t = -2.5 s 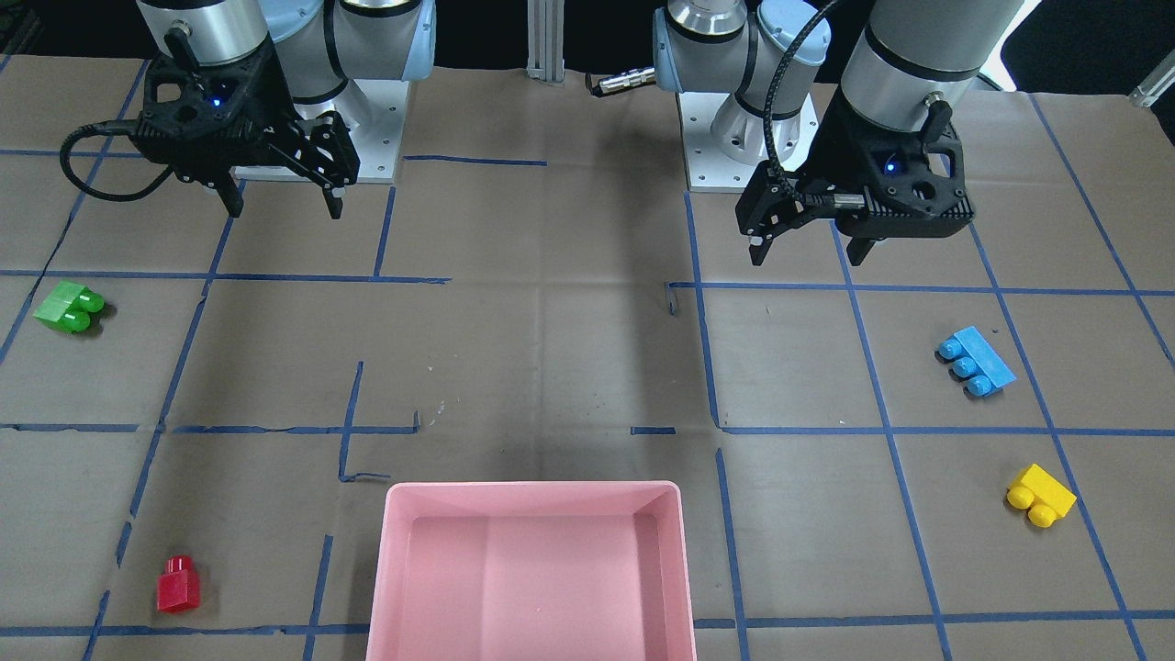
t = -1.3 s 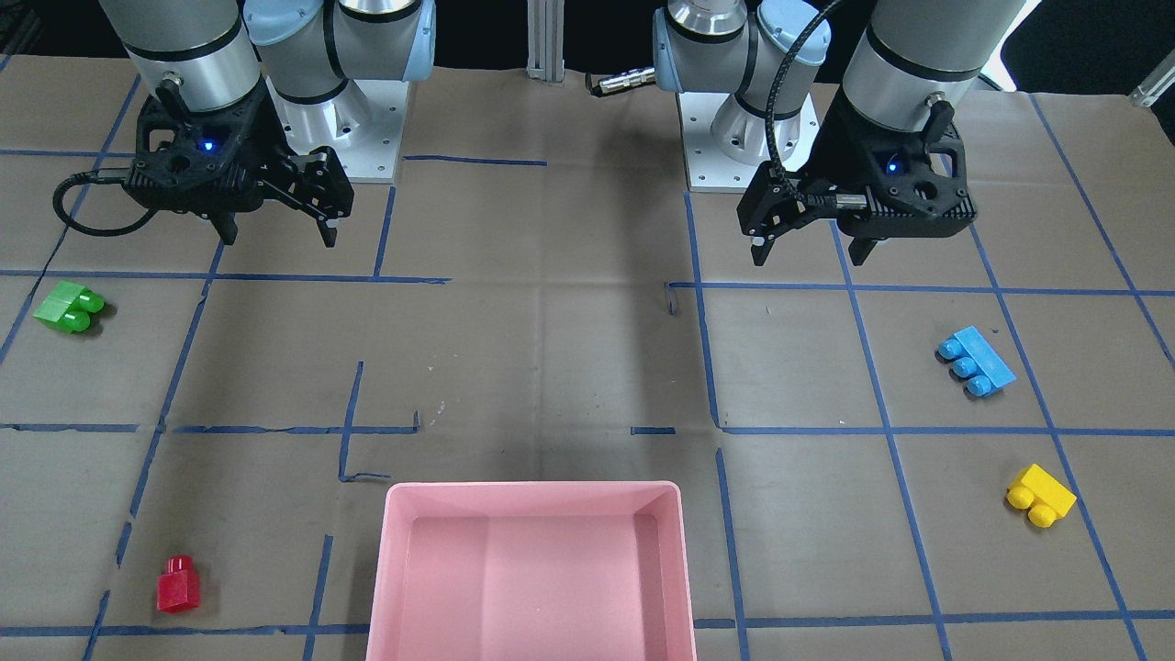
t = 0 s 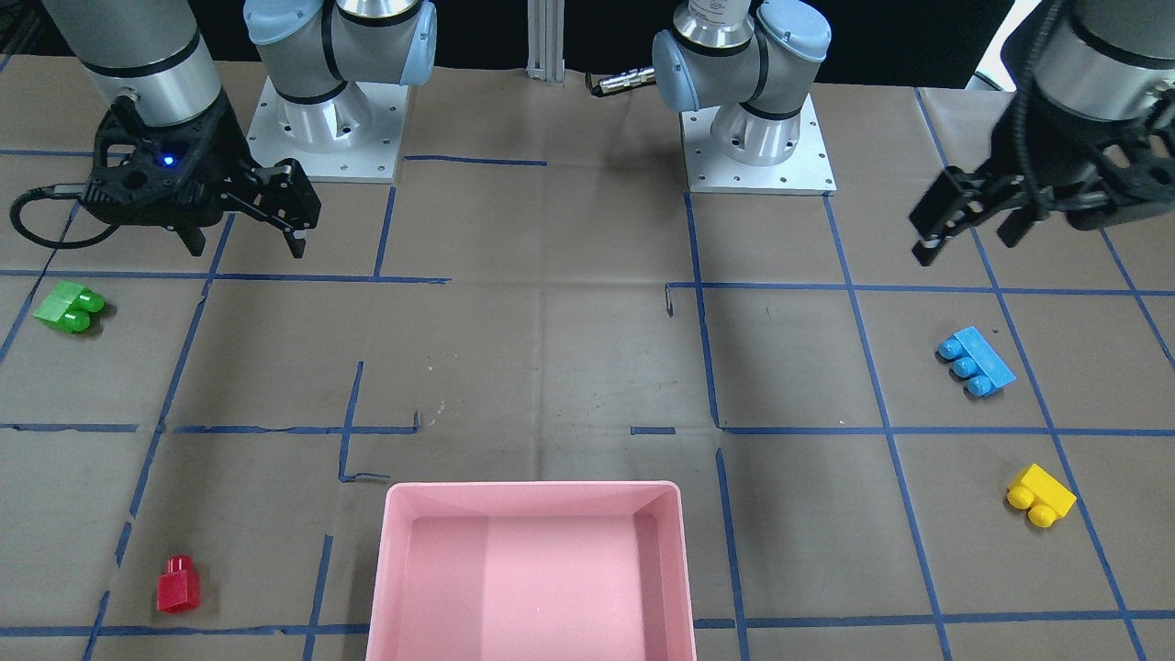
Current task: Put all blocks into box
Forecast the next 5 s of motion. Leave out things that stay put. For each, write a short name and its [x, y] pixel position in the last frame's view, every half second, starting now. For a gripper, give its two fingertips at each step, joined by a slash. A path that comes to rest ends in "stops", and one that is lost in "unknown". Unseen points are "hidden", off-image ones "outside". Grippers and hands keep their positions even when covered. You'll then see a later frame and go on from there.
blue block: [977, 362] [977, 362] [977, 362] [977, 362] [977, 362] [977, 362] [977, 362] [978, 362] [988, 361] [1023, 360] [974, 381]
robot's left gripper: [1033, 242]/[960, 262] [1144, 228]/[1094, 257] [1109, 252]/[1065, 282] [1057, 302]/[1016, 331] [1023, 332]/[987, 361] [1007, 348]/[973, 377] [1001, 355]/[968, 383] [993, 358]/[962, 384] [985, 366]/[965, 384] [1026, 366]/[1004, 385] [1100, 367]/[1071, 386]
robot's right gripper: [277, 253]/[184, 252] [145, 251]/[50, 251] [97, 256]/[6, 255] [54, 275]/outside [67, 287]/outside [71, 311]/[7, 301] [70, 322]/[10, 310] [79, 321]/[21, 308] [86, 314]/[28, 300] [94, 310]/[37, 297] [94, 311]/[41, 299]

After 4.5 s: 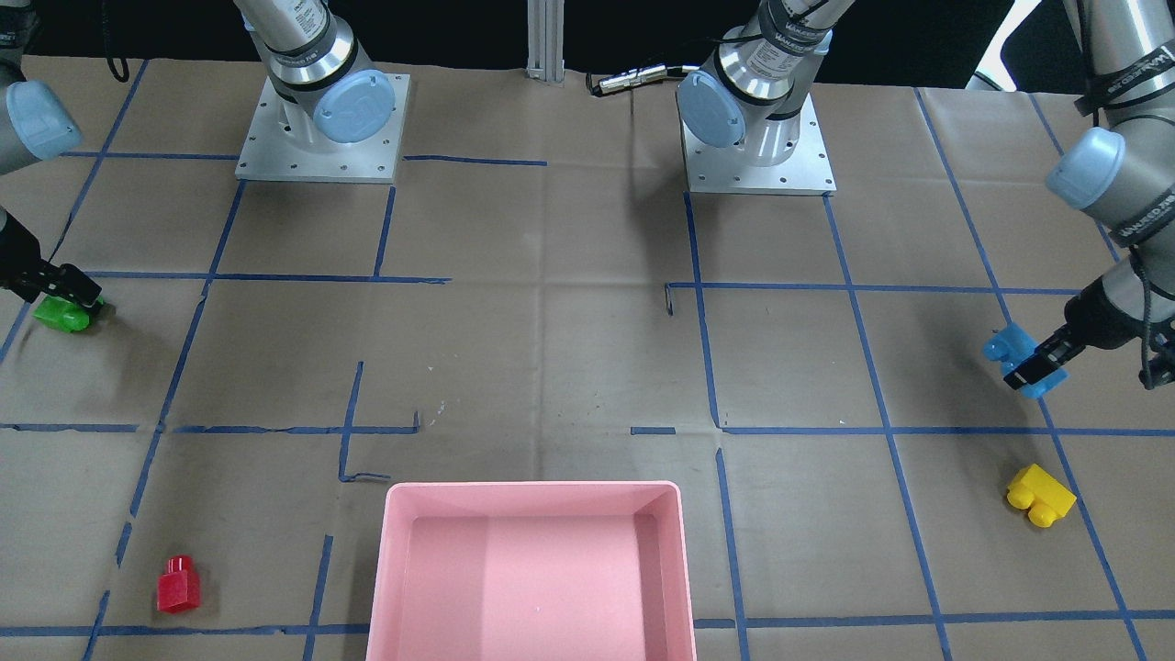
green block: [66, 307] [64, 307] [61, 307] hidden hidden hidden [37, 314] [200, 387] [370, 463] [539, 539] [523, 552]
blue block: [1024, 360] [971, 383] [918, 405] [814, 457] [683, 524] [596, 580] [613, 608] stops
robot's left gripper: [1030, 366]/[1008, 384] [1102, 368]/[1073, 387] [1014, 413]/[965, 422] [734, 451]/[676, 452] [618, 525]/[564, 524] [620, 575]/[566, 575] [667, 587]/[578, 590] [817, 508]/[719, 512] [1045, 457]/[955, 473] outside/[1128, 468] [1154, 444]/[1124, 498]
robot's right gripper: [94, 310]/[37, 297] [94, 311]/[41, 299] [89, 311]/[51, 302] [79, 296]/[40, 287] [10, 275]/outside outside [84, 310]/[17, 315] [280, 334]/[220, 347] [454, 443]/[392, 467] [576, 519]/[520, 547] [586, 512]/[513, 548]

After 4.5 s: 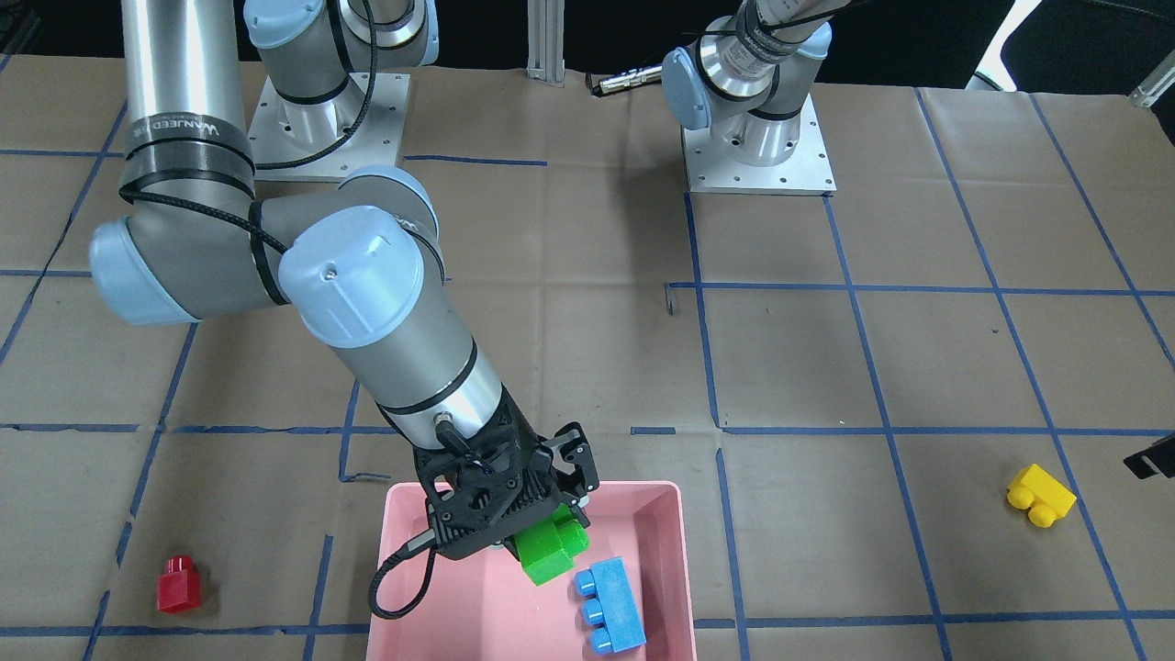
green block: [549, 543] [522, 552] [494, 561] [485, 564] stops
yellow block: [1041, 496] [1041, 496] [1041, 496] [1041, 496] [1041, 496] [1041, 496] [1041, 496] [1041, 496] [1045, 494] [966, 506] [882, 519]
red block: [178, 586] [178, 586] [178, 586] [178, 586] [178, 586] [178, 586] [178, 586] [178, 586] [178, 586] [157, 556] [135, 524]
robot's left gripper: outside/[1132, 470] [1148, 444]/[1119, 498] [1073, 444]/[1050, 496] [1056, 445]/[1035, 495] [1059, 461]/[1040, 511] [1046, 474]/[1027, 523] [1042, 478]/[1025, 524] [1037, 484]/[1025, 515] [1045, 482]/[1034, 514] [1096, 482]/[1075, 513] [1008, 497]/[961, 517]
robot's right gripper: [578, 519]/[522, 547] [585, 511]/[509, 549] [489, 499]/[395, 541] [258, 411]/[158, 426] [171, 443]/[82, 440] [195, 489]/[116, 494] [198, 547]/[113, 571] [199, 575]/[115, 604] [217, 573]/[140, 600] [207, 583]/[159, 599] [184, 581]/[152, 591]

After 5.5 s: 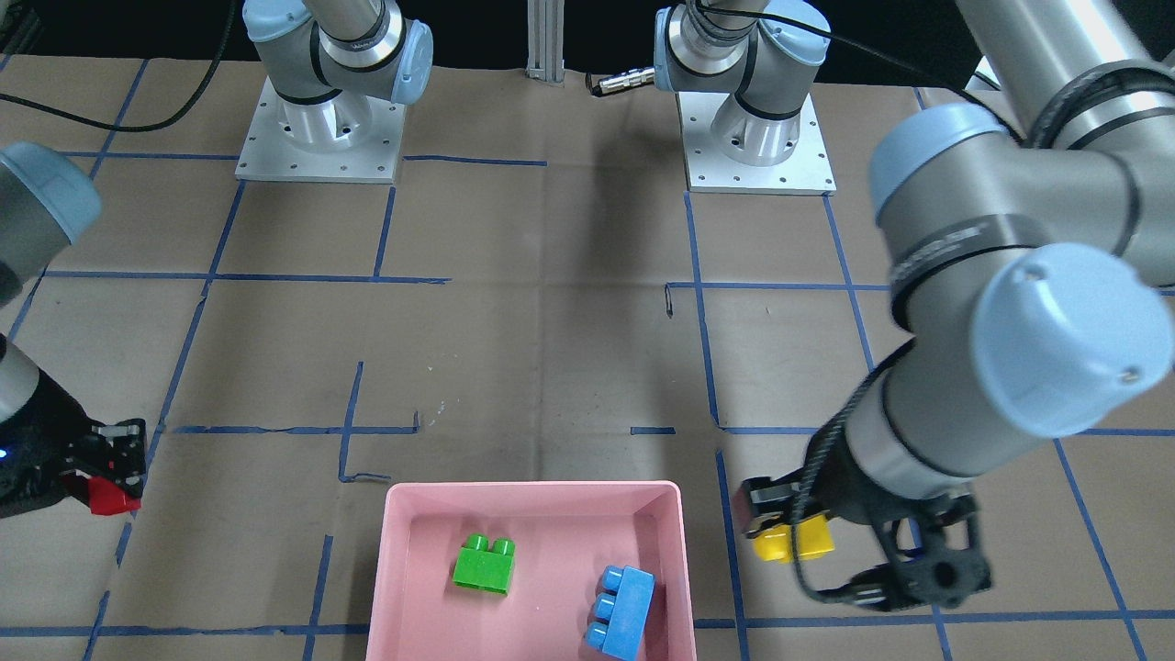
yellow block: [793, 533] [704, 576] [614, 620] [566, 617] [519, 613] stops
red block: [112, 490] [139, 429] [167, 368] [200, 372] [234, 376] [333, 437] [434, 500] [500, 549] [545, 589] [565, 582] [584, 572]
robot's left gripper: [775, 524]/[718, 534] [660, 588]/[606, 597] [634, 600]/[581, 610] [666, 576]/[576, 594] [755, 459]/[661, 472] [798, 331]/[707, 328] [819, 294]/[730, 287] [827, 287]/[736, 283] [835, 284]/[744, 281] [850, 283]/[758, 283] [851, 283]/[761, 283]
robot's right gripper: [133, 464]/[97, 472] [156, 383]/[120, 387] [192, 371]/[157, 373] [210, 371]/[175, 373] [259, 380]/[225, 381] [365, 446]/[331, 447] [483, 519]/[450, 521] [529, 573]/[467, 581] [542, 575]/[448, 589] [525, 569]/[429, 582] [445, 440]/[335, 449]

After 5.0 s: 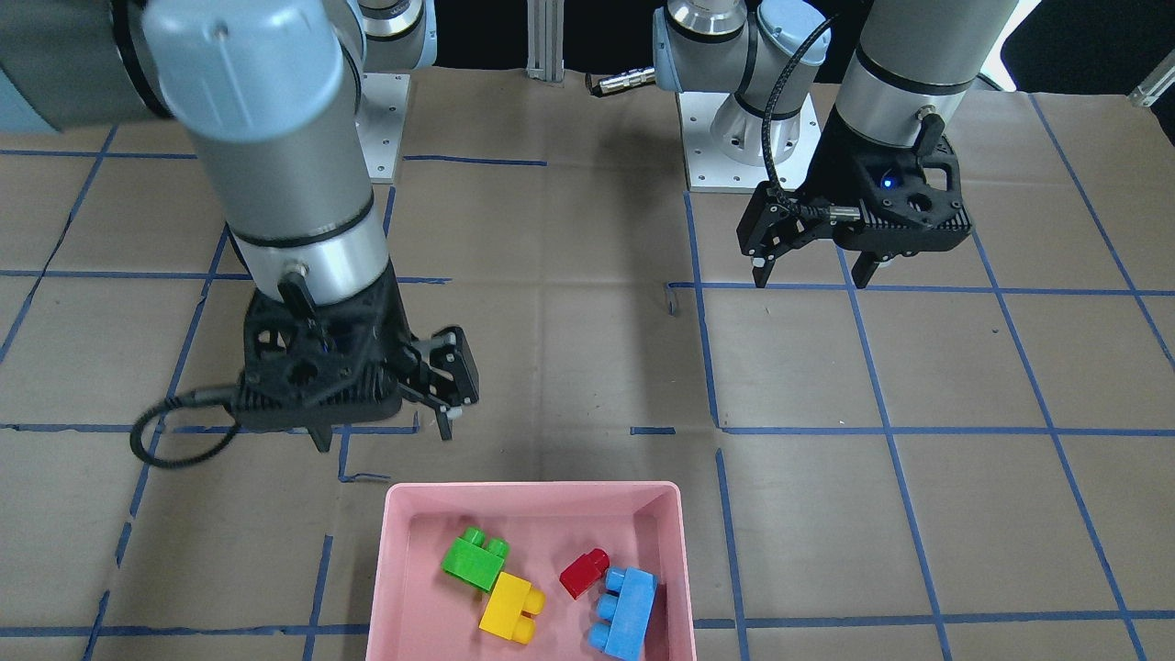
robot's right gripper: [439, 426]/[330, 435] [373, 233]/[254, 237] [364, 192]/[259, 191] [360, 165]/[261, 159] [315, 153]/[222, 137] [309, 158]/[220, 142] [334, 213]/[247, 204] [352, 192]/[263, 186] stops

